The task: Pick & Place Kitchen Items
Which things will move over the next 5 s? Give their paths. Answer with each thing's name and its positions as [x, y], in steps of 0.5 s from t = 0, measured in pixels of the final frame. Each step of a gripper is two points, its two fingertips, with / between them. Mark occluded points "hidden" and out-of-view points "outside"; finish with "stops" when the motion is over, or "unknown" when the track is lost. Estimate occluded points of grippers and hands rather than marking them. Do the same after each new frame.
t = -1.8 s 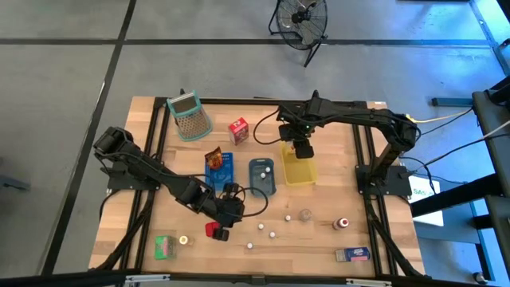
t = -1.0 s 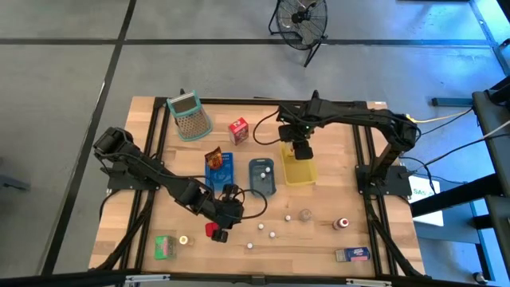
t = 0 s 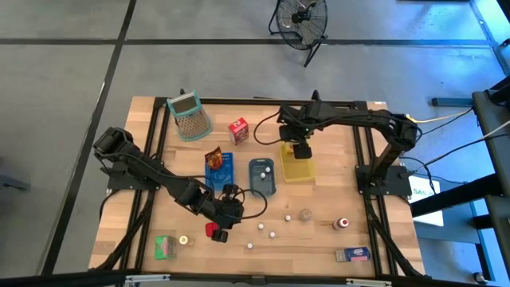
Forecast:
robot's left gripper: [243, 214]/[241, 221] [243, 213]/[241, 221] [232, 214]/[231, 221] [241, 208]/[240, 216] [246, 195]/[247, 203] [247, 187]/[250, 200] [250, 188]/[253, 202] [235, 196]/[237, 211] [225, 210]/[226, 225] [219, 216]/[220, 231] [215, 215]/[217, 230]
robot's right gripper: [296, 148]/[294, 134] [300, 147]/[298, 131] [307, 160]/[306, 141] [305, 195]/[301, 176] [304, 196]/[303, 176] [307, 202]/[305, 182] [308, 210]/[304, 190] [308, 208]/[305, 189] [306, 206]/[305, 186] stops

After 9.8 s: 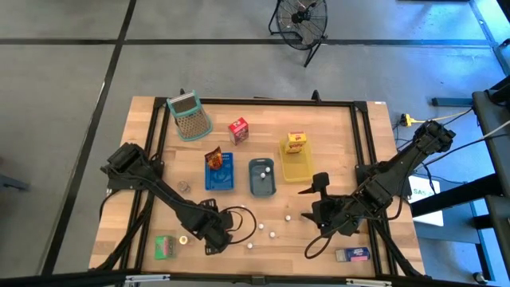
robot's left gripper: [217, 220]/[219, 237] [216, 223]/[217, 233] [215, 221]/[216, 231] [213, 195]/[214, 206] [221, 169]/[220, 180] [219, 165]/[219, 175] [218, 170]/[218, 180] stops

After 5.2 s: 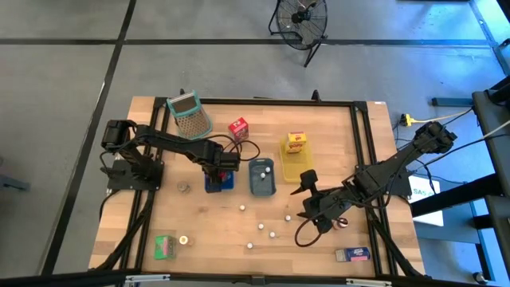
robot's left gripper: [216, 167]/[216, 179] [219, 164]/[220, 179] [217, 160]/[219, 175] [223, 167]/[224, 183] [231, 172]/[231, 189] [238, 175]/[238, 192] [238, 172]/[238, 189] [239, 172]/[240, 189] [243, 184]/[242, 201] [241, 197]/[238, 214] [241, 197]/[239, 214]

